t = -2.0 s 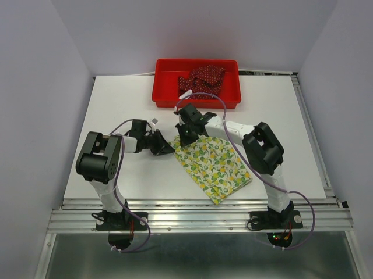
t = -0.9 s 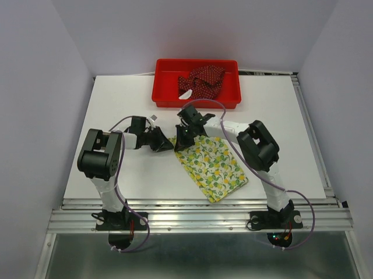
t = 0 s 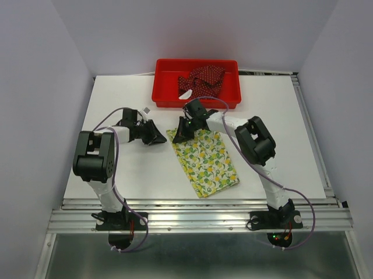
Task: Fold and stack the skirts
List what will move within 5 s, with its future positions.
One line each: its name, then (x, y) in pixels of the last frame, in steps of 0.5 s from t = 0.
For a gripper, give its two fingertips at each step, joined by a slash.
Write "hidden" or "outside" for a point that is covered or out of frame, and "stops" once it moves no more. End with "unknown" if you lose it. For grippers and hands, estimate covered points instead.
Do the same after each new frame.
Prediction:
yellow lemon-print skirt: (204, 161) (203, 160) (202, 159) (201, 160) (202, 159) (203, 156) (203, 151) (202, 149) stops
robot's left gripper: (165, 141)/(166, 140) (171, 145)/(171, 145) (176, 147)/(176, 147) (173, 147)/(173, 147) (170, 142)/(170, 142) (182, 147)/(182, 147) (183, 139)/(183, 139) (177, 127)/(180, 129) (195, 164)/(195, 178) (197, 177)/(196, 189) (200, 180)/(200, 185)
robot's right gripper: (173, 142)/(173, 142) (173, 139)/(173, 139) (173, 138)/(173, 138) (169, 139)/(169, 139) (168, 138)/(169, 140) (190, 124)/(195, 126) (210, 164)/(210, 164) (206, 152)/(208, 154) (211, 164)/(213, 165) (212, 169)/(214, 170) (212, 169)/(214, 170)

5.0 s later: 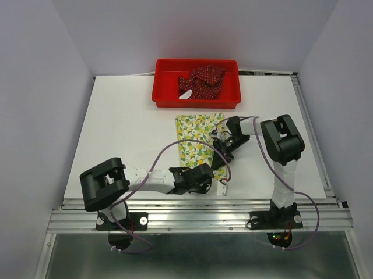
yellow lemon-print skirt: (202, 148) (199, 155) (198, 161) (197, 163) (197, 165) (197, 166) (196, 167) (193, 167) stops
robot's left gripper: (200, 180)/(200, 185) (197, 187)/(197, 187) (195, 192)/(195, 192) (199, 176)/(199, 176) (196, 166)/(196, 166) (194, 175)/(194, 175) (194, 175)/(194, 175) (193, 157)/(193, 157) (192, 149)/(192, 149) (191, 145)/(192, 147) (186, 135)/(190, 146)
robot's right gripper: (212, 169)/(214, 170) (210, 161)/(212, 162) (192, 133)/(195, 134) (182, 152)/(184, 153) (182, 160)/(184, 161) (179, 140)/(184, 138) (191, 138)/(193, 137) (193, 148)/(194, 148) stops

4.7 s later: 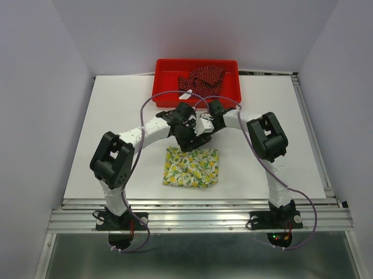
robot's left gripper: (188, 140)/(192, 151) (182, 146)/(186, 153) (181, 149)/(182, 150) (181, 157)/(182, 157) (181, 157)/(181, 156) (180, 156)/(180, 156) (180, 155)/(180, 155) (172, 146)/(175, 146) (172, 137)/(177, 140) (180, 145)/(182, 149) (179, 150)/(179, 150)
robot's right gripper: (192, 150)/(193, 149) (190, 144)/(192, 143) (196, 128)/(201, 126) (186, 164)/(191, 152) (189, 168)/(193, 159) (205, 150)/(205, 150) (211, 146)/(212, 146) (209, 150)/(209, 150) stops

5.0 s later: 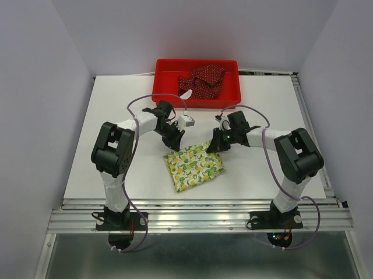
yellow lemon-print skirt: (195, 166) (195, 165) (195, 164) (196, 164) (197, 163) (199, 160) (202, 157) (210, 152) (247, 135) (266, 112) (269, 100)
robot's left gripper: (179, 150)/(179, 150) (174, 150)/(174, 150) (177, 143)/(178, 144) (182, 163)/(182, 163) (183, 160)/(183, 160) (179, 149)/(182, 151) (156, 101)/(170, 111) (134, 108)/(150, 113) (136, 108)/(151, 113) (141, 110)/(155, 114) (140, 110)/(154, 114)
robot's right gripper: (207, 151)/(207, 151) (208, 148)/(209, 148) (207, 150)/(208, 151) (205, 142)/(213, 142) (205, 159)/(208, 159) (209, 167)/(212, 168) (207, 148)/(216, 146) (198, 158)/(209, 151) (238, 137)/(252, 134) (259, 115)/(275, 113) (259, 101)/(274, 96)

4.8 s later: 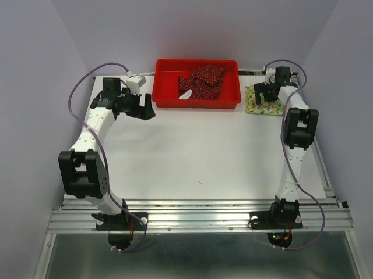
dark red polka-dot skirt: (203, 83) (203, 83) (203, 83) (203, 83) (205, 76) (213, 65) (224, 64) (215, 114) (212, 130) (212, 129) (214, 126)
robot's left gripper: (140, 110)/(155, 114) (136, 102)/(151, 108) (128, 81)/(146, 88) (131, 95)/(148, 100) (128, 100)/(146, 105) (128, 102)/(146, 106) (129, 99)/(147, 104) (136, 112)/(150, 124) (159, 131)/(168, 145) (177, 144)/(185, 155) (186, 153)/(186, 153)
robot's right gripper: (259, 103)/(274, 99) (260, 100)/(275, 96) (216, 72)/(232, 63) (205, 88)/(219, 84) (214, 74)/(214, 74) (221, 22)/(221, 22) outside (217, 57)/(217, 57) (214, 81)/(214, 81) (215, 79)/(215, 79) (221, 74)/(221, 74)

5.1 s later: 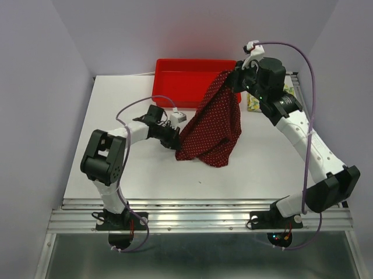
dark red polka-dot skirt: (214, 125) (207, 126) (196, 152) (195, 146) (195, 146) (195, 146) (193, 142) (196, 144) (195, 150) (195, 149) (198, 151)
robot's left gripper: (181, 148)/(181, 148) (141, 115)/(141, 115) (138, 117)/(138, 117) (136, 94)/(146, 101) (168, 166)/(169, 179) (172, 181)/(171, 195) (170, 173)/(170, 173) (162, 152)/(162, 152) (164, 152)/(164, 152) (163, 151)/(163, 151) (166, 166)/(166, 166)
robot's right gripper: (227, 74)/(227, 74) (264, 100)/(264, 100) (244, 109)/(244, 109) (224, 98)/(240, 92) (241, 168)/(246, 154) (236, 186)/(238, 170) (236, 162)/(236, 162) (247, 140)/(247, 140) (233, 144)/(233, 144) (231, 133)/(231, 133) (231, 149)/(231, 149)

